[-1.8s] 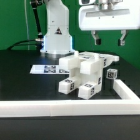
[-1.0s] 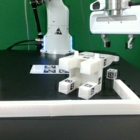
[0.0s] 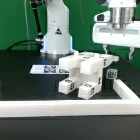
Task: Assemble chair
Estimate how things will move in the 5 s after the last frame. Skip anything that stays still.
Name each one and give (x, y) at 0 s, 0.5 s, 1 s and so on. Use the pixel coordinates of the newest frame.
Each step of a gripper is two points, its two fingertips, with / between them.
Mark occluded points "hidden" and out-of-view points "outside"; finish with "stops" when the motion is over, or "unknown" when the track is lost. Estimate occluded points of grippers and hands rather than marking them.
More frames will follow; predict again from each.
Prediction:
white toy chair: (87, 73) (86, 73) (81, 74) (80, 75) stops
white cube nut with markers: (112, 74) (112, 74) (112, 74) (112, 74) (112, 74) (112, 74) (112, 74) (112, 74) (112, 74) (113, 74) (116, 66)
gripper: (111, 56)/(128, 59) (108, 57)/(125, 59) (103, 57)/(121, 59) (101, 58)/(120, 60) (106, 63)/(124, 65) (106, 65)/(124, 67) (107, 69)/(124, 71) (106, 72)/(123, 75) (106, 73)/(122, 77) (110, 74)/(118, 76) (113, 70)/(120, 71)

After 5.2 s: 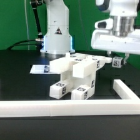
white cube nut with markers: (117, 62) (116, 56) (112, 48) (107, 46) (99, 45) (92, 44) (90, 46) (89, 49) (89, 51) (90, 52) (90, 53)
gripper: (115, 62)/(122, 63) (114, 58)/(121, 59) (108, 46)/(116, 47) (105, 48)/(113, 48) (94, 45)/(103, 44) (87, 46)/(96, 46) (85, 46)/(94, 46) (83, 51)/(92, 51) (84, 53)/(93, 52) (85, 55)/(94, 54) (85, 55)/(94, 55)

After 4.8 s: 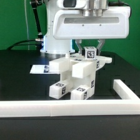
gripper: (85, 55)/(94, 55) (85, 55)/(94, 55) (84, 55)/(94, 55) (85, 55)/(94, 55) (85, 55)/(94, 56) (85, 54)/(95, 56) (81, 53)/(103, 55) (80, 54)/(103, 53) (79, 54)/(101, 53) (82, 55)/(95, 54) (84, 54)/(93, 54)

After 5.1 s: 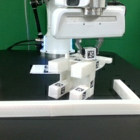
gripper: (83, 55)/(93, 54) (83, 54)/(93, 55) (83, 54)/(93, 55) (85, 54)/(93, 55) (85, 54)/(93, 56) (82, 53)/(101, 56) (79, 54)/(102, 56) (79, 54)/(102, 54) (81, 54)/(96, 54) (84, 54)/(94, 54) (82, 54)/(93, 55)

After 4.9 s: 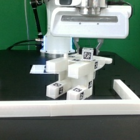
gripper: (82, 54)/(93, 54) (83, 54)/(93, 55) (84, 54)/(92, 55) (85, 54)/(91, 55) (84, 54)/(96, 57) (81, 54)/(101, 56) (79, 56)/(102, 57) (78, 56)/(101, 56) (81, 56)/(95, 55) (83, 56)/(93, 56) (83, 56)/(93, 56)

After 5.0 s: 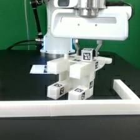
gripper: (83, 56)/(93, 56) (83, 56)/(92, 57) (85, 55)/(91, 57) (84, 55)/(93, 58) (81, 55)/(101, 58) (80, 56)/(103, 57) (78, 57)/(101, 56) (84, 57)/(94, 56) (84, 57)/(94, 57) (83, 56)/(92, 57) (84, 56)/(90, 58)

